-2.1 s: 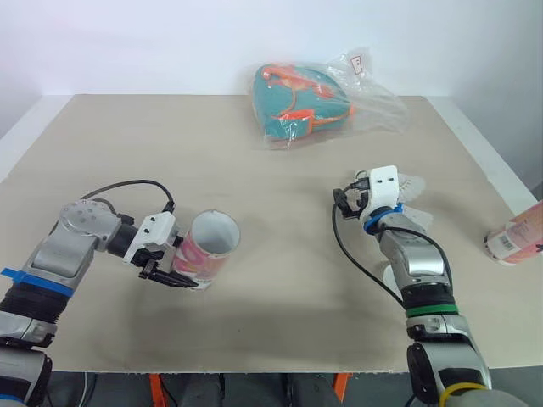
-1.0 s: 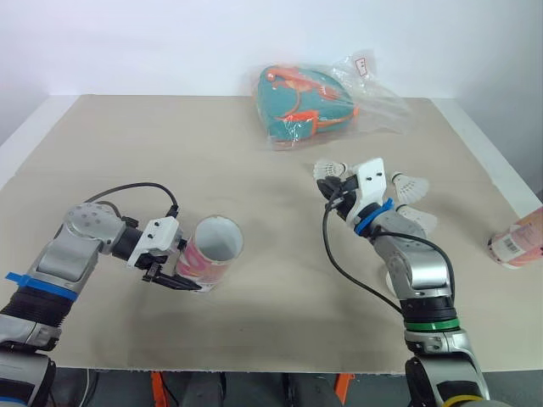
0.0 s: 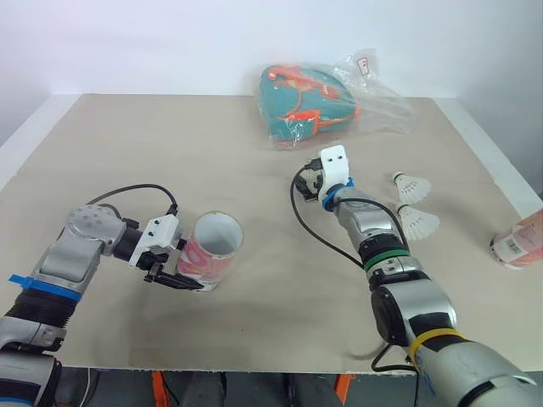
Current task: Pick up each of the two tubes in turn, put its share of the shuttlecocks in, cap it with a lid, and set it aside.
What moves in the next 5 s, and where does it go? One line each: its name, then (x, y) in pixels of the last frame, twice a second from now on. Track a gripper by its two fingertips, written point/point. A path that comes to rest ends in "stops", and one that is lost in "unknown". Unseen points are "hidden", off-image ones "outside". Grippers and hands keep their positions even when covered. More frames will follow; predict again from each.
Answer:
pink shuttlecock tube: (210, 251) (210, 251) (210, 251) (214, 254) (215, 255) (216, 256) (218, 256) stops
white shuttlecock: hidden hidden hidden (342, 137) (310, 166) (270, 201) (238, 229) hidden hidden hidden hidden
white shuttlecock: (415, 220) (415, 220) (415, 220) (415, 220) (415, 220) (415, 220) (415, 220) (415, 220) (415, 220) (378, 218) (342, 216)
left gripper: (204, 287)/(211, 251) (205, 287)/(211, 252) (205, 287)/(211, 252) (209, 292)/(215, 255) (211, 293)/(216, 257) (212, 294)/(217, 257) stops
right gripper: (297, 180)/(333, 168) (321, 178)/(352, 169) (348, 176)/(363, 172) (340, 155)/(349, 151) (315, 183)/(318, 170) (289, 223)/(283, 201) (280, 254)/(272, 226) (343, 246)/(355, 228) (406, 238)/(439, 231) (371, 235)/(396, 228) (336, 232)/(353, 226)

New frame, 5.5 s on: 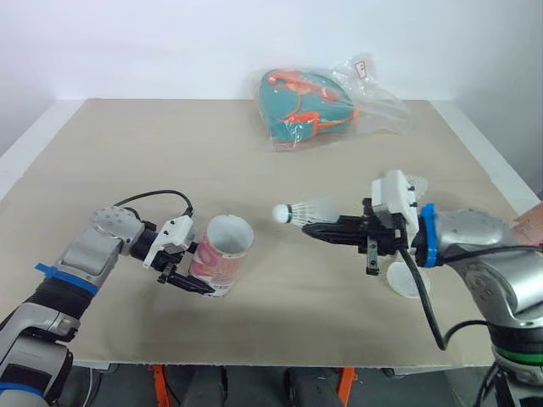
white shuttlecock: (305, 215) (275, 224) (245, 233) (227, 239) (227, 240) (227, 240) (227, 240) (227, 240) (227, 240) hidden hidden
white shuttlecock: (410, 187) hidden hidden hidden (410, 187) (410, 187) (409, 186) (369, 160) (275, 187) (239, 218) (227, 235)
right gripper: (301, 229)/(310, 224) (312, 219)/(320, 209) (322, 209)/(331, 193) (355, 202)/(372, 187) (395, 199)/(424, 190) (394, 194)/(417, 186) (395, 189)/(407, 185) (358, 169)/(364, 166) (271, 205)/(277, 200) (251, 241)/(243, 215) (236, 225)/(227, 191)

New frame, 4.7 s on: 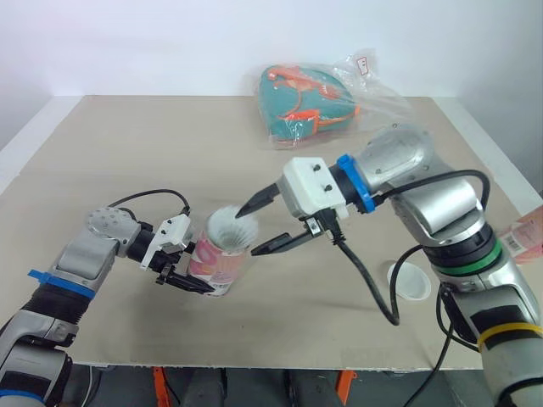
pink shuttlecock tube: (221, 254) (221, 254) (220, 254) (218, 254) (221, 248) (235, 233) (277, 242) (293, 247) stops
white shuttlecock: (232, 229) (227, 235) (227, 235) hidden hidden (236, 215) (279, 226) (296, 231) (296, 234) hidden hidden
round white lid: (407, 280) (407, 280) (407, 280) hidden hidden (418, 289) (411, 281) (408, 280) (407, 282) (370, 262) (325, 237)
left gripper: (215, 291)/(221, 255) (215, 291)/(221, 255) (214, 291)/(220, 255) (213, 291)/(219, 255) (220, 285)/(223, 251) (240, 274)/(237, 239) (281, 281)/(277, 246) (296, 284)/(293, 250) stops
right gripper: (250, 254)/(235, 217) (227, 227)/(221, 205) (215, 241)/(213, 235) (216, 251)/(214, 246) (243, 235)/(241, 230) (320, 209)/(319, 203) (383, 251)/(386, 229) (406, 269)/(409, 248) (401, 270)/(404, 262) (362, 249)/(364, 244) (315, 223)/(315, 216)

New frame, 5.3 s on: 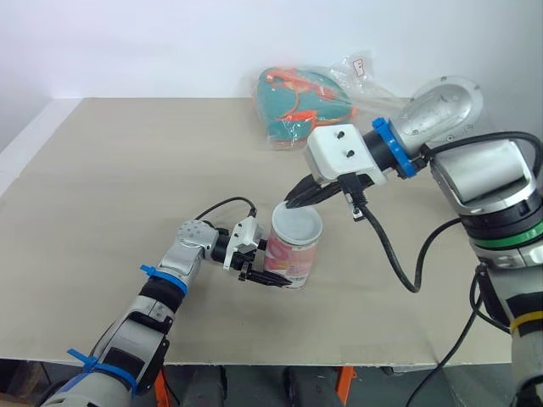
round white lid: (297, 222) (300, 225) (298, 228) (295, 225) (294, 226) (291, 227) (287, 229) (292, 231) (292, 231) (292, 231) (289, 226)
left gripper: (293, 283)/(292, 249) (293, 283)/(293, 249) (291, 285)/(291, 251) (289, 284)/(290, 251) (289, 284)/(289, 251) (288, 284)/(287, 251) (285, 286)/(285, 252) (283, 291)/(287, 251) (252, 287)/(256, 248) (221, 278)/(222, 237) (221, 279)/(222, 232)
right gripper: (286, 207)/(285, 200) (289, 211)/(288, 204) (292, 221)/(275, 180) (283, 218)/(271, 183) (282, 224)/(276, 205) (282, 231)/(281, 225) (288, 233)/(285, 218) (331, 243)/(325, 195) (327, 278)/(326, 235) (309, 293)/(311, 252) (288, 283)/(292, 244)

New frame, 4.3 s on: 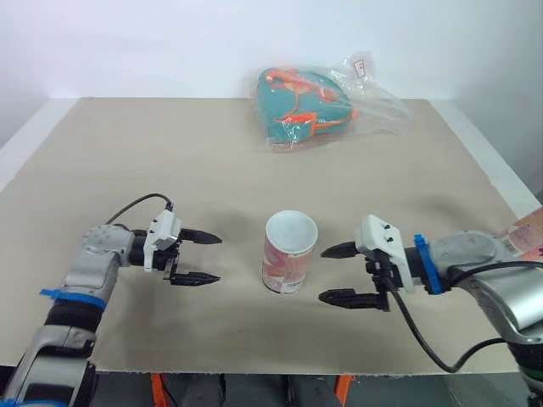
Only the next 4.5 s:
pink shuttlecock tube: (289, 251) (289, 251) (283, 246) (283, 245) (387, 192) (472, 195) (472, 205) (477, 205) stops
round white lid: (292, 231) (292, 231) (284, 220) (285, 219) (406, 165) (501, 173) (493, 181) (504, 179) (510, 181) (503, 179)
left gripper: (221, 278)/(222, 242) (222, 277)/(222, 231) (219, 282)/(221, 234) (238, 276)/(240, 227) (294, 235)/(297, 189) (319, 231)/(318, 191) (318, 226)/(311, 191) (319, 227)/(312, 191) (312, 228)/(306, 193) (263, 251)/(252, 221)
right gripper: (318, 297)/(320, 255) (296, 287)/(299, 248) (277, 276)/(282, 238) (277, 267)/(283, 242) (365, 209)/(387, 194) (444, 204)/(475, 193) (447, 214)/(478, 203) (436, 228)/(484, 211) (436, 245)/(487, 228) (380, 260)/(411, 239)

